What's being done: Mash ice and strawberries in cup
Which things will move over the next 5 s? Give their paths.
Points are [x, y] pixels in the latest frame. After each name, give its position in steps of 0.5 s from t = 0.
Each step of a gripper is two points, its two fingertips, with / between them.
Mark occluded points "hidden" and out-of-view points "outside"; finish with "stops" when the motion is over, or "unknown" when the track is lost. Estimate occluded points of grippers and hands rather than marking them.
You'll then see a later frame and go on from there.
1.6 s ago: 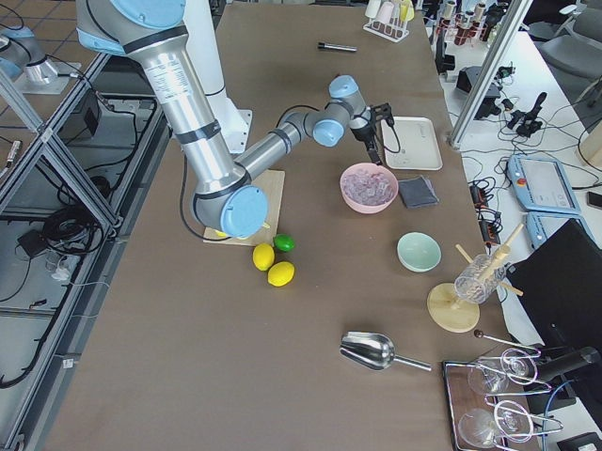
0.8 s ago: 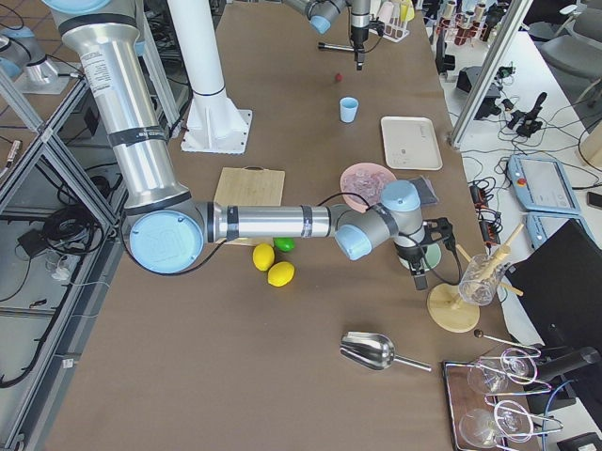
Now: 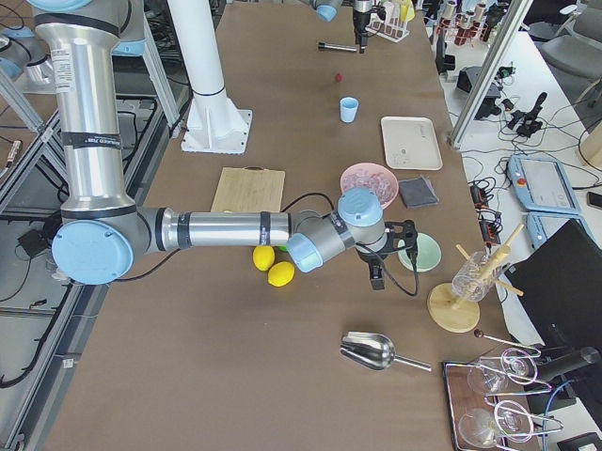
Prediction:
red strawberry: [339, 77] [339, 77] [339, 77] [339, 77] [339, 77] [340, 77] [348, 79] [353, 83] [355, 91] [356, 97] hidden
robot's left gripper: [359, 46]/[362, 54] [354, 50]/[357, 59] [349, 60]/[351, 70] [344, 67]/[345, 78] [342, 72]/[342, 81] [340, 79]/[340, 82] [346, 78]/[346, 81] [355, 82]/[356, 86] [352, 95]/[353, 99] [352, 86]/[356, 95] [354, 51]/[356, 61]
robot's right gripper: [379, 253]/[381, 283] [358, 274]/[359, 305] [344, 290]/[347, 322] [339, 294]/[343, 327] stops

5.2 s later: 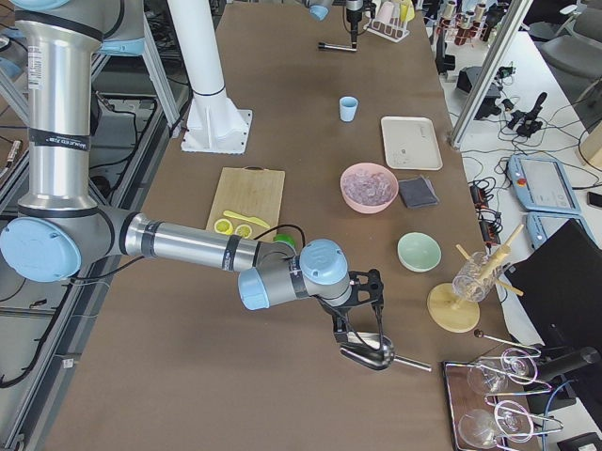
steel muddler with black tip: [338, 47] [338, 47] [338, 47] [339, 47] [345, 44] [352, 41] [367, 38] [382, 36] [381, 47] [371, 66] [361, 84]
robot's left gripper: [355, 39]/[355, 49] [351, 38]/[350, 46] [349, 42]/[349, 49] [348, 47]/[348, 51] [348, 48]/[347, 51] [360, 43]/[359, 46] [392, 22]/[391, 24] [404, 17]/[401, 19] [389, 49]/[386, 50] [374, 76]/[370, 77] [370, 75]/[367, 76]

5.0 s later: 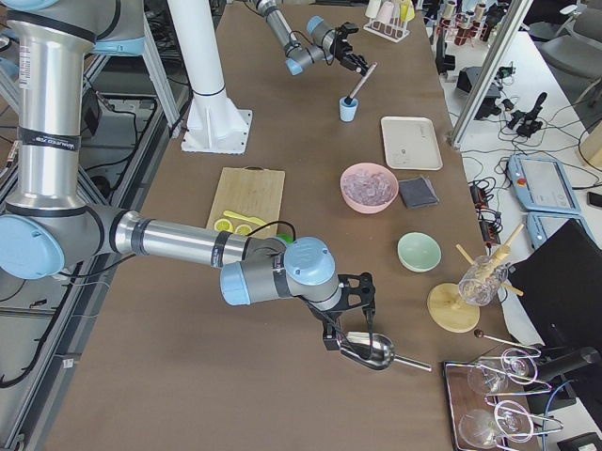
steel muddler with black tip: [361, 84] [361, 84] [360, 85] [360, 86] [366, 75] [376, 55] [368, 44] [350, 39] [331, 35] [327, 37] [327, 40]
robot's left gripper: [371, 75]/[367, 76] [370, 77]/[366, 78] [379, 64]/[375, 65] [371, 74]/[368, 75] [370, 79]/[366, 80] [388, 55]/[385, 55] [387, 18]/[386, 19] [359, 20]/[359, 21] [340, 32]/[340, 34] [340, 34]/[339, 38] [352, 7]/[350, 14]

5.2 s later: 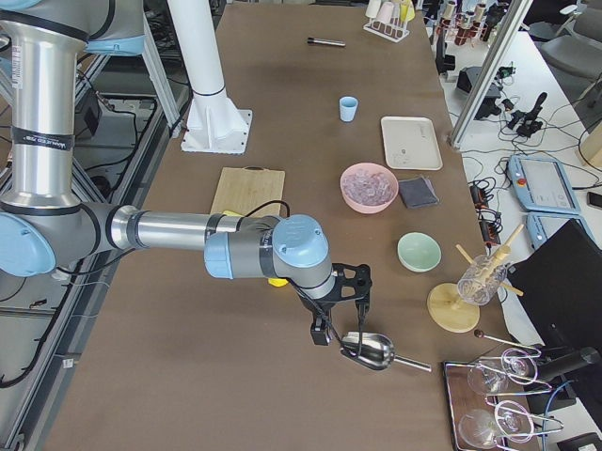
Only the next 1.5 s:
robot's left gripper: outside/[345, 1] outside outside outside
robot's right gripper: [330, 299]/[327, 336] [323, 303]/[320, 340] [316, 307]/[317, 345] [329, 299]/[326, 335]

